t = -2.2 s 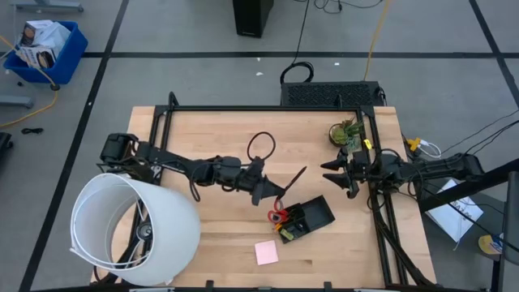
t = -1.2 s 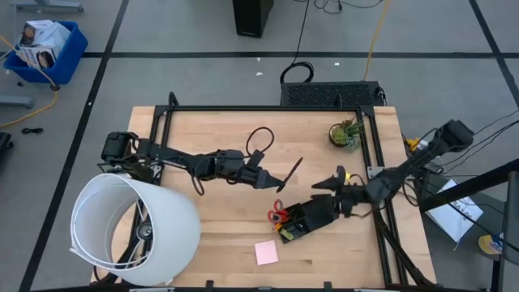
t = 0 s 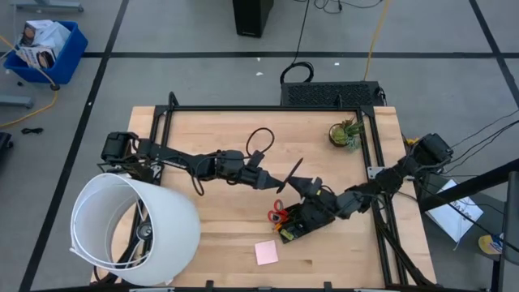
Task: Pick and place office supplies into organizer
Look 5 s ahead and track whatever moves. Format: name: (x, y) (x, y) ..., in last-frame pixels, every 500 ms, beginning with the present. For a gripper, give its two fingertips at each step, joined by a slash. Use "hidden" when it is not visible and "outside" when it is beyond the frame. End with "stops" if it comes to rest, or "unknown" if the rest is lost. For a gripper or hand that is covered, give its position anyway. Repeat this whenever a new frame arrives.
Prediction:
black pen: (290, 175) (290, 176) (292, 174) (297, 169) (301, 167) (307, 186) (309, 204) (303, 211) (294, 214) stops
robot's left gripper: (284, 184)/(285, 184) (284, 184)/(285, 184) (284, 179)/(285, 180) (284, 173)/(286, 177) (281, 178)/(280, 183) (281, 187)/(278, 195) (271, 191)/(268, 200) (248, 180)/(246, 190) (230, 179)/(228, 189) (222, 176)/(219, 186) (221, 176)/(219, 185)
robot's right gripper: (288, 179)/(289, 177) (286, 175)/(286, 173) (288, 171)/(288, 171) (294, 164)/(294, 163) (300, 161)/(300, 160) (302, 182)/(303, 181) (307, 206)/(307, 204) (297, 206)/(297, 204) (293, 210)/(293, 208) (289, 210)/(289, 208) (289, 211)/(288, 205)

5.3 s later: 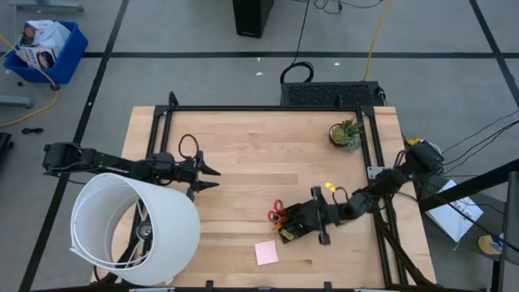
black pen: (290, 216) (285, 221) (282, 228) stops
robot's left gripper: (221, 175)/(220, 185) (221, 175)/(220, 184) (221, 178)/(219, 188) (212, 163)/(213, 173) (205, 166)/(204, 176) (205, 168)/(204, 177) (205, 162)/(205, 171) stops
robot's right gripper: (294, 221)/(293, 214) (284, 220)/(285, 214) (276, 235)/(278, 230) (278, 233)/(279, 228) (271, 247)/(271, 242) (274, 236)/(275, 231) (276, 234)/(277, 229) (270, 242)/(271, 238) (267, 266)/(267, 262) (276, 270)/(275, 265) (273, 263)/(272, 259)

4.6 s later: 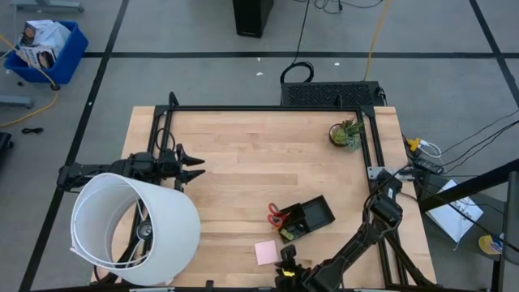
pink sticky note pad: (266, 252) (266, 252) (262, 251) (259, 250) (257, 251) (272, 254) (289, 251) (311, 239) (315, 227) (315, 217) (315, 206)
robot's right gripper: (276, 268)/(275, 263) (272, 261)/(271, 257) (269, 258)/(269, 258) (260, 258)/(260, 258) (263, 260)/(263, 260) (283, 263)/(283, 263) (298, 273)/(298, 273) (319, 246)/(319, 246) (325, 234)/(325, 234) (321, 220)/(321, 220) (320, 216)/(321, 214)

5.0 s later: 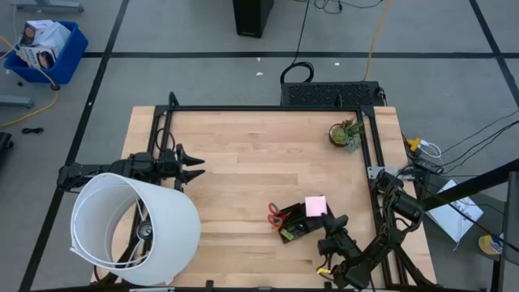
robot's right gripper: (320, 216)/(321, 214) (322, 223)/(324, 217) (315, 243)/(318, 234) (312, 245)/(312, 235) (330, 219)/(327, 209) (325, 210)/(323, 201) (332, 201)/(329, 192) (331, 195)/(330, 186) stops

